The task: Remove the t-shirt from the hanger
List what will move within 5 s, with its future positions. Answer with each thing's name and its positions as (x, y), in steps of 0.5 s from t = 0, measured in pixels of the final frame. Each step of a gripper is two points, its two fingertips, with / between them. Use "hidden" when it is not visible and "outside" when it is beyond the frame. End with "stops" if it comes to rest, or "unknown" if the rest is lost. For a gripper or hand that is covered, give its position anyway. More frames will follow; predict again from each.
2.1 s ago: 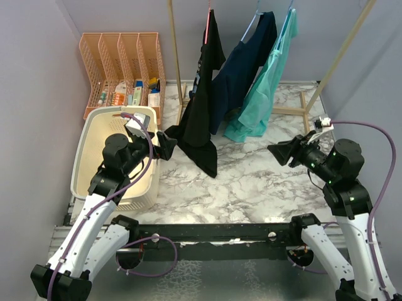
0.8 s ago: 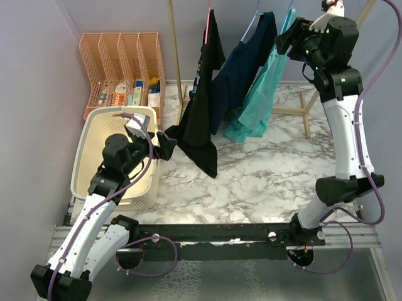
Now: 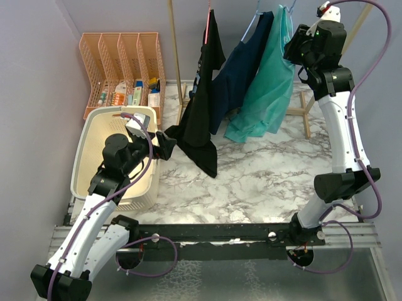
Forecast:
teal t-shirt: (266, 88) (265, 87) (265, 86) (271, 93) (282, 120) (268, 140) (246, 152) (241, 150) (241, 150) (237, 150) (229, 145)
light blue hanger: (287, 28) (288, 27) (289, 24) (288, 34) (287, 67) (261, 100) (237, 117) (234, 117) (233, 117) (231, 117) (223, 108)
robot's left gripper: (157, 133)/(176, 140) (158, 134)/(176, 140) (159, 134)/(175, 140) (157, 133)/(177, 140) (169, 124)/(183, 132) (178, 83)/(189, 111) (206, 72)/(208, 96) (227, 83)/(224, 106) (238, 102)/(238, 102) (233, 105)/(233, 105) (225, 99)/(225, 100)
robot's right gripper: (286, 46)/(295, 48) (293, 38)/(296, 39) (289, 33)/(290, 33) (299, 28)/(300, 28) (303, 74)/(305, 74) (280, 123)/(280, 121) (261, 122)/(261, 121) (258, 120)/(258, 119) (258, 118)/(258, 117) (259, 129)/(264, 117) (277, 137)/(285, 133)

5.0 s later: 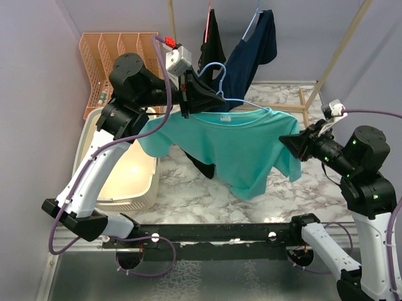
teal t-shirt: (229, 144) (233, 145) (237, 149) (211, 160) (212, 169) (213, 171) (213, 169) (220, 168) (227, 166) (232, 162) (232, 165)
light blue hanger: (222, 108) (218, 110) (230, 108) (236, 112) (232, 135) (231, 141) (233, 137) (247, 135) (273, 133) (291, 119) (293, 115)
robot's left gripper: (225, 99)/(225, 99) (218, 101)/(218, 102) (217, 102)/(217, 103) (223, 108)/(223, 109) (223, 129)/(223, 129) (223, 135)/(223, 135) (227, 127)/(227, 128) (217, 100)/(226, 116) (179, 99)/(197, 111) (171, 116)/(189, 126) (172, 126)/(188, 135)
robot's right gripper: (280, 136)/(283, 134) (303, 129)/(305, 129) (300, 136)/(301, 136) (280, 146)/(289, 137) (269, 145)/(277, 130) (261, 138)/(267, 126) (261, 136)/(262, 135) (271, 139)/(272, 138) (289, 140)/(290, 140) (305, 125)/(306, 125) (293, 127)/(294, 127)

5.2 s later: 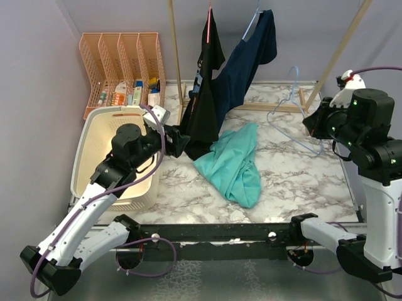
teal t-shirt: (232, 166) (232, 166) (232, 166) (232, 166) (232, 166) (232, 166) (232, 166) (232, 166) (232, 166) (233, 167) (228, 152)
light blue hanger: (295, 114) (302, 77) (313, 42) (316, 33) (318, 34) (320, 34) stops
robot's left gripper: (173, 127)/(190, 137) (179, 137)/(193, 148) (183, 140)/(195, 152) (184, 141)/(196, 154) (185, 144)/(198, 156) (186, 144)/(199, 157) (198, 152)/(210, 163) (220, 151)/(238, 162) (226, 158)/(244, 169) (227, 172)/(229, 173) (219, 148)/(220, 149)
robot's right gripper: (306, 120)/(307, 120) (314, 85)/(316, 85) (319, 48)/(320, 48) (316, 43)/(317, 44) (317, 42)/(318, 42) (306, 52)/(330, 59) (299, 116)/(324, 123) (289, 142)/(312, 146) stops

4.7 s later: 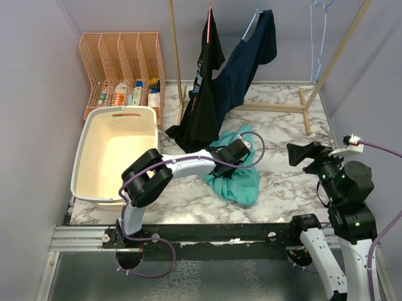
teal t-shirt: (233, 167) (210, 142) (131, 118) (123, 140) (131, 163) stops
navy t-shirt: (241, 69) (241, 69) (241, 69) (241, 69) (241, 69) (240, 69) (239, 71) (239, 75) (241, 79) (242, 78) (246, 76)
light blue hanger: (253, 28) (253, 28) (253, 28) (253, 28) (253, 28) (253, 28) (253, 28) (256, 29) (258, 29) (260, 29) (265, 28)
black t-shirt: (200, 105) (199, 101) (194, 89) (195, 89) (198, 96) stops
robot's left gripper: (227, 172)/(227, 172) (200, 130)/(201, 130) (113, 104)/(113, 103) (112, 148)/(129, 144) (121, 142)/(144, 138) (124, 145)/(145, 141) (124, 144)/(146, 141) (125, 144)/(147, 142) stops
robot's right gripper: (289, 144)/(311, 148) (287, 144)/(309, 148) (284, 144)/(305, 148) (282, 145)/(303, 148) (267, 126)/(281, 124) (246, 63)/(262, 61) (225, 53)/(242, 54) (243, 60)/(254, 60) (259, 58)/(266, 57) (257, 59)/(258, 59) (267, 53)/(268, 53)

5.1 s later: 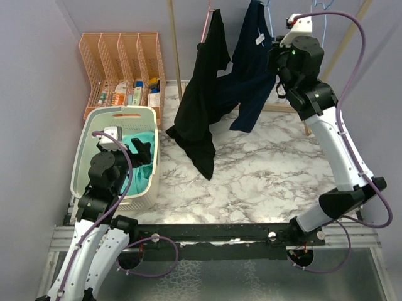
navy t-shirt: (247, 76) (264, 81) (279, 112) (264, 147) (253, 156) (247, 156) (242, 158) (235, 159) (232, 154) (227, 155) (216, 160)
light blue hanger: (266, 28) (285, 32) (298, 60) (260, 109) (246, 128) (244, 132) (241, 129) (233, 122) (225, 115) (222, 111) (225, 116)
robot's left gripper: (128, 144)/(149, 142) (137, 139)/(160, 142) (167, 104)/(184, 117) (233, 88)/(233, 109) (250, 102)/(245, 123) (250, 122)/(250, 122) (247, 114)/(247, 114) (238, 112)/(238, 112) (221, 98)/(221, 98) (218, 97)/(218, 98) (221, 108)/(221, 108)
robot's right gripper: (270, 52)/(272, 52) (288, 55)/(290, 55) (306, 100)/(307, 100) (277, 147)/(278, 146) (272, 158)/(273, 157) (274, 160)/(275, 159) (285, 166)/(300, 156) (292, 159)/(293, 158) (305, 155)/(306, 154) (297, 157)/(298, 157) (292, 158)/(301, 153)

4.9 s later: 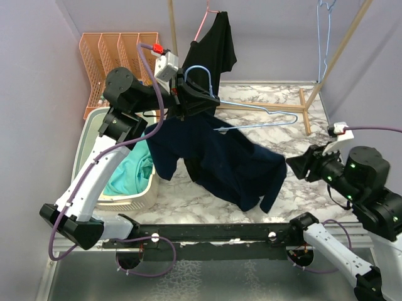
navy t-shirt: (217, 158) (213, 165) (210, 172) (210, 174) stops
light blue hanger: (222, 112) (231, 128) (241, 144) (246, 147) (270, 137) (277, 106) (290, 53) (298, 36) (298, 28) (291, 20) (288, 23)
robot's left gripper: (219, 98)/(219, 99) (235, 128)/(235, 128) (246, 135)/(246, 136) (250, 137)/(249, 137) (241, 114)/(245, 132) (203, 125)/(215, 140) (195, 133)/(207, 147) (195, 136)/(207, 149) (195, 139)/(206, 152) (195, 139)/(207, 152) (197, 139)/(211, 154)
robot's right gripper: (288, 158)/(297, 156) (281, 156)/(290, 146) (266, 153)/(272, 144) (266, 155)/(267, 154) (282, 150)/(283, 149) (282, 117)/(283, 117) (286, 68)/(287, 68) (296, 48)/(297, 48) (298, 42)/(299, 43) (291, 31)/(292, 31) (271, 60)/(288, 62)

